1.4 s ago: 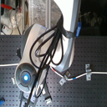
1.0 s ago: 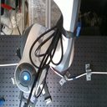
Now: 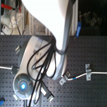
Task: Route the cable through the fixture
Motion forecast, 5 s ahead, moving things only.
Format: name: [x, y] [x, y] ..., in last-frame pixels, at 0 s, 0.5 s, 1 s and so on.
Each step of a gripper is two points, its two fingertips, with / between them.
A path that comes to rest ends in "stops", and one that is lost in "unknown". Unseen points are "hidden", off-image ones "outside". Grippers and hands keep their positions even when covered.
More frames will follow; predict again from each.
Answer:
robot gripper: [37, 69]/[36, 71] [32, 71]/[31, 73] [28, 73]/[27, 75] [24, 72]/[24, 74] [25, 72]/[24, 74] [25, 71]/[24, 73] [25, 70]/[24, 72] [26, 68]/[26, 70] [26, 66]/[27, 68] [27, 64]/[28, 66] [26, 62]/[27, 64]

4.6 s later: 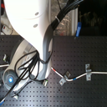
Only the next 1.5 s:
white cable: [53, 70] [53, 70] [53, 71] [53, 72]
robot gripper: [27, 64]/[28, 65] [26, 62]/[27, 63] [25, 60]/[26, 62] [23, 60]/[24, 61]

